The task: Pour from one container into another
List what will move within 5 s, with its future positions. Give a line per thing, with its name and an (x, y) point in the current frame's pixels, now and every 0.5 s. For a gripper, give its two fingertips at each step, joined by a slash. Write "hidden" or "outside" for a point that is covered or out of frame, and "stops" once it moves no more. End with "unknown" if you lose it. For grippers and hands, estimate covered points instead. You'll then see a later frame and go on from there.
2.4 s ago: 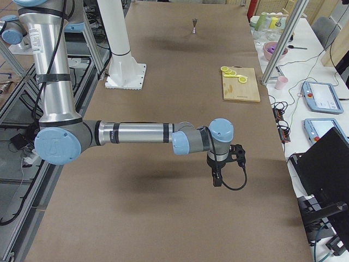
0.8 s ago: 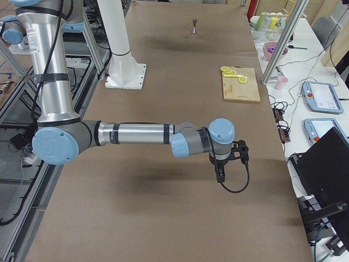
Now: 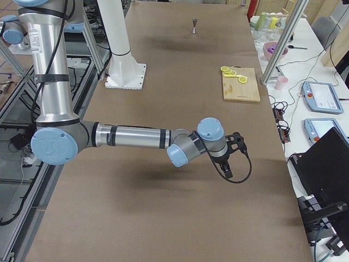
robot's left gripper: outside outside outside outside outside outside outside outside/(197, 2) (196, 1)/(197, 6) (195, 4)/(197, 9) (192, 8)/(195, 13)
robot's right gripper: (221, 158)/(229, 175) (220, 144)/(230, 158) (214, 134)/(227, 145) (206, 135)/(219, 144) (206, 132)/(219, 141) (207, 133)/(220, 142) (208, 132)/(221, 140) (211, 126)/(225, 134) (212, 127)/(225, 136) (211, 126)/(223, 135) (207, 127)/(219, 136)

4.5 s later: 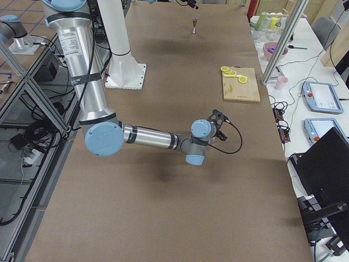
robot's left gripper: (195, 4)/(197, 9) (192, 8)/(195, 13) (191, 10)/(194, 16) (191, 14)/(194, 20) (192, 16)/(195, 21) (192, 16)/(195, 22) (192, 17)/(194, 22) (192, 18)/(195, 23) stops
robot's right gripper: (211, 127)/(223, 136) (208, 127)/(220, 136) (207, 129)/(219, 138) (208, 128)/(220, 137) (208, 129)/(219, 138) (207, 129)/(219, 139) (206, 130)/(218, 140) (207, 130)/(217, 139) (209, 131)/(215, 137) (209, 130)/(216, 136) (214, 123)/(221, 128)

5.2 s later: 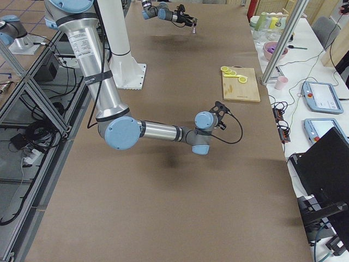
robot's right gripper: (216, 118)/(222, 123) (222, 103)/(228, 108) (224, 97)/(231, 102) (223, 88)/(229, 93) (217, 88)/(224, 92) (215, 86)/(221, 90) (216, 83)/(223, 86) (213, 80)/(220, 83) (207, 81)/(214, 84) (208, 81)/(215, 83) (208, 77)/(215, 80)

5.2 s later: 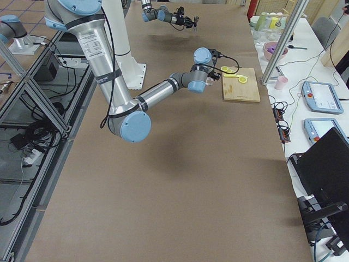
small clear glass cup: (210, 81) (208, 80) (207, 79) (206, 79) (206, 79) (204, 78) (205, 71) (209, 65) (210, 62) (212, 61) (213, 59)
steel double-cone jigger: (196, 23) (201, 23) (206, 22) (213, 26) (220, 32) (226, 38) (222, 47) hidden hidden hidden (215, 62)
robot's left gripper: (195, 25)/(195, 26) (197, 22)/(197, 24) (205, 22)/(205, 24) (213, 26)/(213, 28) (221, 33)/(221, 35) (227, 39)/(226, 41) (224, 47)/(223, 50) (219, 54)/(218, 57) (218, 57)/(218, 60) (216, 60)/(216, 63) (217, 64)/(217, 66)
robot's right gripper: (207, 77)/(214, 79) (205, 77)/(212, 79) (203, 76)/(211, 78) (203, 75)/(210, 78) (204, 75)/(211, 78) (201, 75)/(209, 77) (203, 70)/(210, 72) (206, 62)/(214, 64) (208, 61)/(215, 63) (209, 61)/(217, 64) (211, 58)/(218, 61)

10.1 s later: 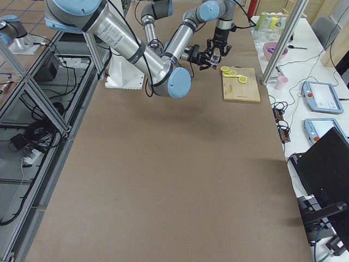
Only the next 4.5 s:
small clear glass cup: (216, 56) (217, 56) (217, 55) (217, 55) (217, 55) (216, 56) (216, 65) (216, 74) (216, 85) (219, 102)
steel double-cone jigger: (215, 62) (215, 62) (215, 62) (215, 62) (215, 62) (215, 62) hidden hidden hidden (218, 42)
robot's left gripper: (217, 63)/(217, 66) (217, 63)/(216, 66) (217, 63)/(216, 66) (217, 63)/(216, 66) (217, 63)/(216, 66) (217, 63)/(216, 66) (217, 62)/(216, 64) (217, 57)/(217, 60) (219, 51)/(219, 54) (219, 44)/(219, 46)
robot's right gripper: (211, 59)/(219, 62) (212, 58)/(220, 61) (213, 58)/(220, 61) (213, 59)/(221, 62) (213, 57)/(221, 60) (212, 57)/(220, 60) (211, 60)/(219, 62) (213, 69)/(221, 72) (215, 84)/(222, 87) (219, 99)/(225, 104)

